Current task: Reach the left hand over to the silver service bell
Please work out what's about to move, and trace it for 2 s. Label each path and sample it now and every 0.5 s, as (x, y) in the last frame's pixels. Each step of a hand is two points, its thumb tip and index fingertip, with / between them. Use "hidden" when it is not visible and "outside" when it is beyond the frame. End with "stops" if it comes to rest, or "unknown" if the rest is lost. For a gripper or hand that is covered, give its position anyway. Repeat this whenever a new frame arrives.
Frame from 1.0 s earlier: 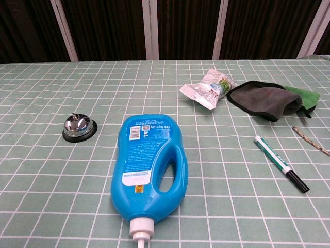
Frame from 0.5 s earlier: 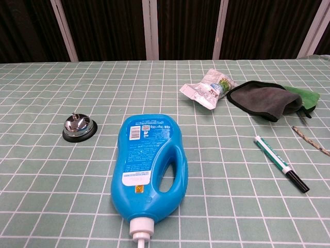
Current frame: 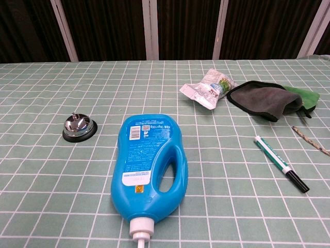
robot hand with orange fingertips: outside (27, 119)/(60, 83) (42, 128)/(74, 94) (50, 142)/(81, 109) (51, 141)/(81, 110)

